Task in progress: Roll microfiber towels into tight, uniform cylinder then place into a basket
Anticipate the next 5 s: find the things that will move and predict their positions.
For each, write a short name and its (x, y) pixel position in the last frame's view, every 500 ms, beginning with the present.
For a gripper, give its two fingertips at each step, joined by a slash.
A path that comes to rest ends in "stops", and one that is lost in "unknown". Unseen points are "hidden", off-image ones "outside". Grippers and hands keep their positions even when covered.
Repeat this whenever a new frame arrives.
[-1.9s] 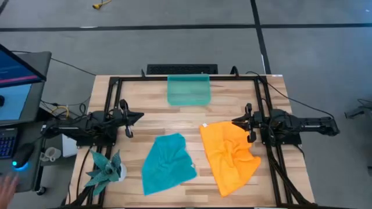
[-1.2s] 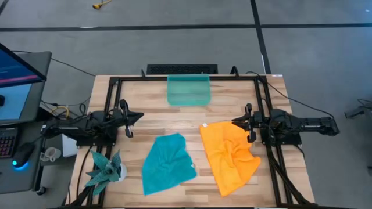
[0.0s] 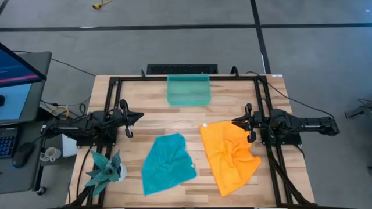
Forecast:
robot's left gripper: (144, 114)/(144, 114) (144, 114)/(144, 114) (144, 114)/(144, 114) (144, 114)/(144, 114) (144, 111)/(145, 118) (137, 105)/(138, 113) (151, 110)/(151, 118) (161, 136)/(159, 144) (159, 156)/(157, 164) (161, 170)/(158, 179) (157, 186)/(155, 195)

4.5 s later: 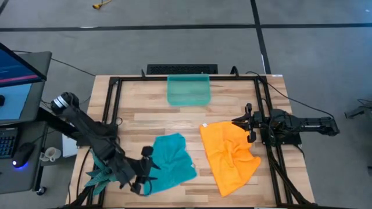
robot's left gripper: (161, 170)/(158, 179) (157, 186)/(155, 195) (155, 189)/(154, 197) (151, 187)/(151, 195) (151, 185)/(151, 187) (155, 187)/(155, 187) (155, 183)/(155, 183) (152, 179)/(152, 179) (149, 175)/(149, 175) stops
robot's right gripper: (232, 123)/(231, 120) (232, 123)/(231, 120) (232, 123)/(231, 120) (232, 123)/(231, 120) (232, 123)/(231, 120) (232, 123)/(231, 120) (232, 123)/(231, 120) (237, 120)/(236, 117) (238, 125)/(236, 121) (226, 157)/(223, 149) (213, 174)/(210, 166)

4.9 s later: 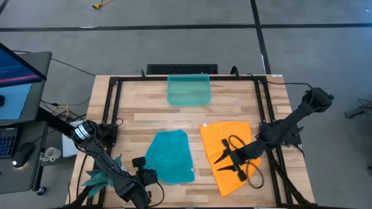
teal microfiber towel: (169, 159) (169, 159) (169, 159) (169, 159) (169, 160) (172, 160) (174, 158) (174, 153) (175, 147) (175, 142) (174, 133)
robot's left gripper: (150, 174)/(150, 174) (150, 174)/(150, 174) (152, 175)/(152, 175) (152, 175)/(152, 175) (151, 177)/(151, 177) (148, 178)/(148, 178) (150, 166)/(150, 166) (157, 149)/(157, 149) (157, 142)/(157, 142) (157, 141)/(157, 141) (160, 124)/(160, 124)
robot's right gripper: (216, 171)/(213, 164) (203, 184)/(199, 174) (194, 189)/(190, 181) (193, 183)/(190, 175) (193, 178)/(192, 177) (193, 179)/(193, 178) (194, 163)/(194, 163) (198, 149)/(198, 149) (196, 139)/(196, 139) (197, 131)/(197, 131) (197, 128)/(197, 128)

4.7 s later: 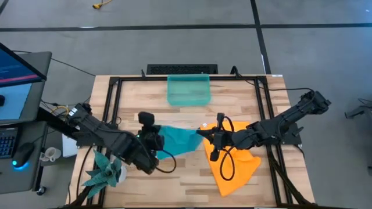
teal microfiber towel: (176, 140) (173, 128) (170, 116) (167, 125) (170, 136) (170, 142) (170, 141) (170, 139) stops
robot's left gripper: (160, 126)/(160, 126) (160, 117)/(160, 117) (143, 105)/(143, 105) (147, 121)/(147, 121) (147, 143)/(147, 143) (146, 154)/(146, 154) (149, 141)/(149, 141) (151, 130)/(151, 130) (151, 130)/(151, 130) (151, 129)/(152, 132) (154, 137)/(156, 141)
robot's right gripper: (197, 131)/(197, 131) (196, 121)/(196, 121) (193, 112)/(193, 112) (186, 125)/(186, 125) (187, 146)/(187, 146) (189, 160)/(189, 160) (189, 147)/(189, 147) (191, 138)/(191, 138) (191, 136)/(191, 136) (191, 134)/(191, 134) (190, 134)/(192, 131)

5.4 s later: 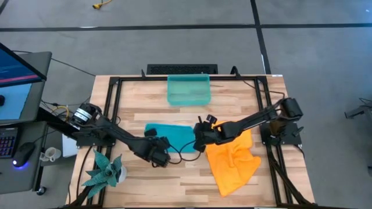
teal microfiber towel: (170, 138) (170, 138) (170, 138) (172, 141) (174, 145) (175, 146) (174, 142) (173, 140) (174, 140) (173, 134) (171, 129)
robot's left gripper: (163, 143)/(164, 147) (181, 142)/(182, 145) (176, 138)/(177, 139) (176, 135)/(176, 135) (178, 141)/(177, 141) (176, 148)/(176, 148) (177, 143)/(177, 144) (172, 134)/(173, 140) (165, 134)/(167, 139) (165, 123)/(165, 126) (173, 129)/(174, 133)
robot's right gripper: (195, 134)/(198, 127) (201, 146)/(203, 140) (208, 139)/(209, 137) (212, 133)/(212, 132) (214, 131)/(214, 131) (211, 133)/(212, 133) (210, 135)/(210, 135) stops

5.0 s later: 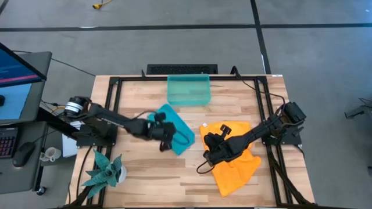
teal microfiber towel: (171, 129) (171, 129) (171, 129) (171, 138) (170, 141) (169, 142) stops
robot's left gripper: (173, 129)/(174, 133) (183, 144)/(184, 147) (180, 147)/(182, 151) (174, 159)/(174, 163) (163, 163)/(163, 166) (154, 157)/(154, 161) (153, 161)/(153, 166) (155, 169)/(155, 174) (157, 171)/(157, 179) (158, 167)/(157, 175) (159, 166)/(159, 174)
robot's right gripper: (209, 137)/(210, 137) (208, 139)/(208, 139) (208, 139)/(208, 138) (206, 141)/(206, 140) (193, 145)/(194, 144) (186, 157)/(186, 155) (185, 165)/(185, 160) (186, 175)/(184, 166) (185, 172)/(183, 163) (178, 174)/(176, 166) (179, 171)/(177, 163)

